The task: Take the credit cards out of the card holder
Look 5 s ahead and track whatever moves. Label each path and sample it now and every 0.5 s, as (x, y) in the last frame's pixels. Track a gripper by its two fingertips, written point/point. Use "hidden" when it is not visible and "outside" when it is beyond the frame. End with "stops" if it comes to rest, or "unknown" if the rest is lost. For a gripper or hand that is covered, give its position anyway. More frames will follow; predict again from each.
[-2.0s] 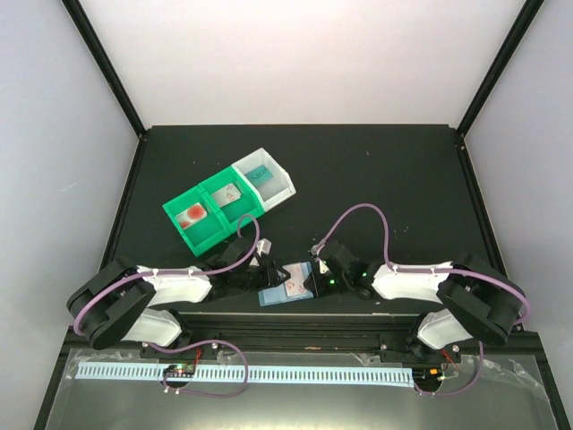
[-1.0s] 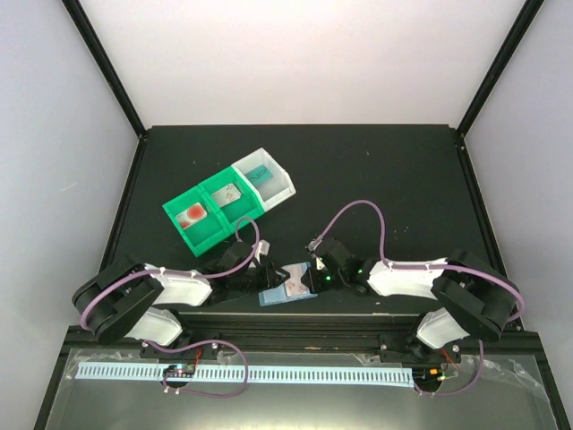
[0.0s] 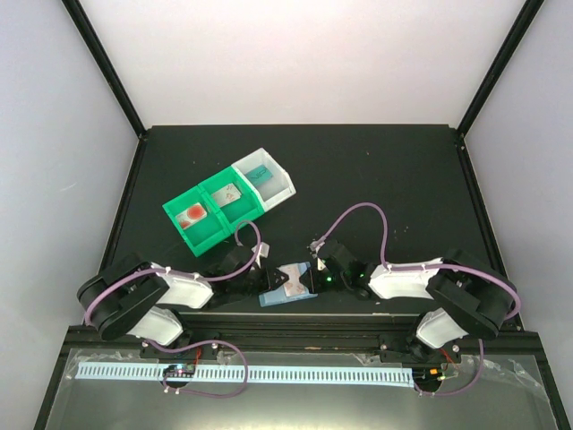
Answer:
white and pink patterned card: (292, 280) (291, 281) (291, 281) (291, 281) (291, 281) (289, 283) (287, 284) (283, 283) (274, 270) (281, 274) (289, 286)
robot's left gripper: (284, 280)/(288, 278) (284, 281)/(288, 279) (284, 282)/(287, 281) (284, 283)/(286, 282) (284, 283)/(285, 282) (282, 282)/(282, 281) (280, 284)/(280, 284) (274, 285)/(274, 285) (263, 273)/(264, 273) (274, 276)/(274, 276) (279, 284)/(279, 284)
robot's right gripper: (300, 280)/(302, 280) (300, 280)/(302, 279) (300, 280)/(302, 279) (300, 280)/(302, 279) (301, 279)/(303, 279) (301, 279)/(303, 279) (302, 279)/(304, 279) (305, 280)/(307, 280) (305, 280)/(310, 278) (304, 281)/(312, 271) (301, 287)/(309, 274)

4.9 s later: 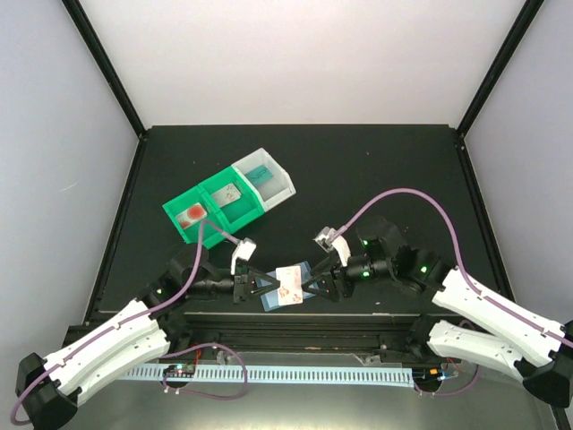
white and pink patterned card: (289, 285) (290, 289) (287, 287) (273, 271) (281, 295) (280, 314) (277, 317) (276, 314) (276, 315) (276, 315) (274, 310)
robot's left gripper: (279, 283)/(279, 284) (280, 286)/(280, 287) (279, 280)/(280, 285) (258, 258)/(260, 264) (250, 263)/(253, 272) (261, 285)/(262, 293) (265, 299)/(265, 302) (267, 295)/(267, 301) (266, 294)/(267, 298) (265, 298)/(265, 300) (264, 300)/(264, 300)
robot's right gripper: (303, 287)/(311, 274) (296, 287)/(300, 278) (289, 278)/(289, 278) (277, 262)/(277, 262) (281, 286)/(281, 286) (279, 305)/(279, 305) (274, 306)/(274, 306) (274, 305)/(274, 305) (275, 306)/(275, 306) (273, 305)/(273, 305) (273, 305)/(272, 301)

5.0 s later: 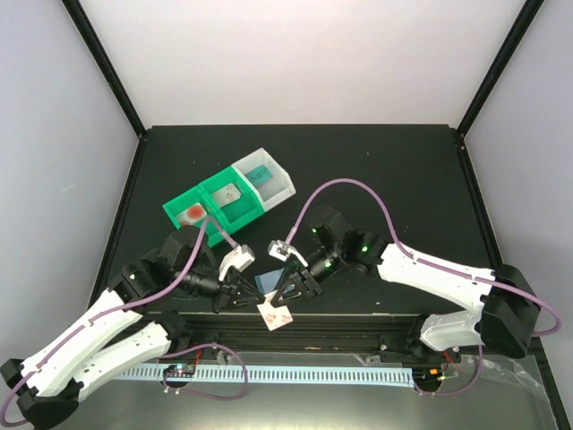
white and pink patterned card: (274, 310) (266, 275) (231, 225) (229, 203) (227, 193) stops
robot's left gripper: (263, 299)/(264, 300) (255, 270)/(255, 270) (222, 225)/(222, 225) (209, 196)/(210, 196) (213, 186)/(214, 185) (215, 182)/(216, 181) (217, 187)/(218, 186) (218, 186)/(219, 185) (218, 183)/(220, 181) (215, 186)/(221, 181) (211, 188)/(221, 180)
robot's right gripper: (273, 305)/(272, 300) (274, 280)/(283, 262) (295, 269)/(312, 249) (303, 264)/(322, 246) (304, 265)/(323, 247) (304, 267)/(322, 250) (304, 267)/(323, 249) (306, 268)/(324, 250) (308, 270)/(327, 252) (311, 271)/(329, 253) (315, 271)/(334, 253)

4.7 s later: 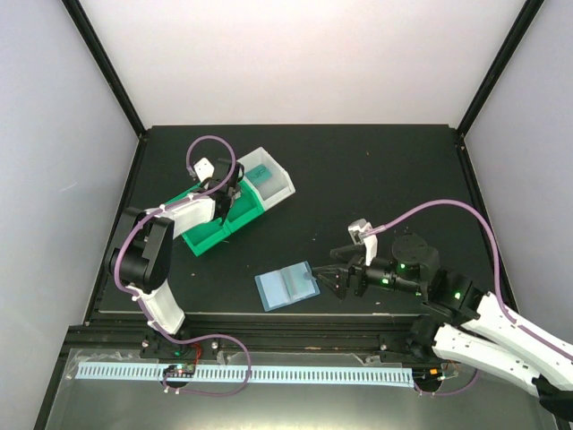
robot's left gripper: (214, 188)/(221, 182) (209, 189)/(222, 179) (214, 181)/(237, 168) (220, 204)/(249, 199) (245, 253)/(262, 252) (259, 267)/(271, 267) (264, 273)/(274, 272) (268, 278)/(276, 276) (266, 284)/(274, 281) (265, 287)/(272, 284) (264, 290)/(270, 288)
robot's right gripper: (313, 272)/(331, 253) (317, 271)/(336, 253) (321, 265)/(343, 249) (316, 265)/(341, 252) (313, 268)/(328, 261) (304, 278)/(316, 272) (305, 280)/(315, 274) (314, 283)/(317, 281) (307, 280)/(316, 276) (295, 285)/(305, 282) (296, 285)/(309, 282)

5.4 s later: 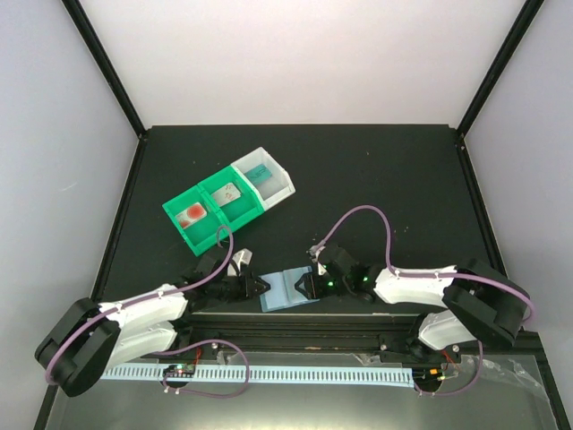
robot's left gripper: (264, 289)/(270, 287) (264, 290)/(269, 288) (265, 290)/(270, 288) (266, 290)/(271, 288) (265, 281)/(272, 279) (257, 275)/(265, 272) (267, 275)/(274, 273) (264, 274)/(271, 271) (271, 278)/(276, 275) (277, 281)/(282, 278) (279, 287)/(285, 284)
robot's right gripper: (295, 287)/(307, 284) (292, 288)/(304, 285) (288, 290)/(301, 286) (281, 288)/(294, 284) (274, 289)/(286, 285) (263, 288)/(274, 284) (273, 284)/(280, 282) (266, 292)/(275, 290) (270, 293)/(280, 288) (291, 282)/(298, 279) (299, 283)/(305, 282)

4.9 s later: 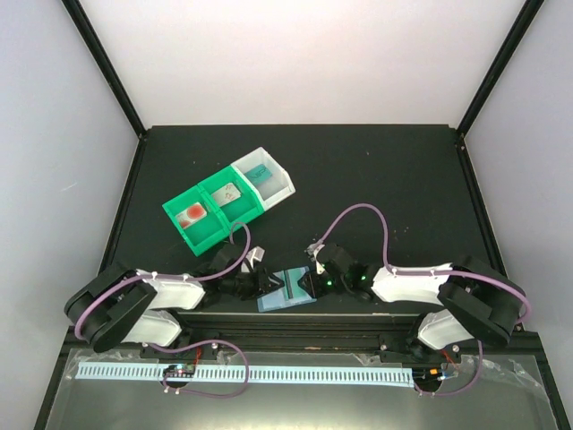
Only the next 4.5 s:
teal card with black stripe: (295, 283) (294, 283) (293, 283) (291, 283) (288, 281) (282, 277) (277, 270) (276, 264) stops
robot's left gripper: (278, 287)/(284, 284) (287, 288)/(289, 287) (286, 286)/(287, 286) (285, 286)/(286, 286) (283, 286)/(283, 286) (276, 280)/(277, 280) (271, 276)/(271, 275) (270, 270)/(270, 270) stops
robot's right gripper: (299, 283)/(304, 281) (300, 283)/(304, 282) (301, 283)/(304, 282) (300, 282)/(303, 281) (299, 281)/(303, 280) (301, 282)/(305, 281) (302, 266)/(307, 262) (302, 268)/(309, 251) (294, 286)/(299, 263) (286, 280)/(289, 260)

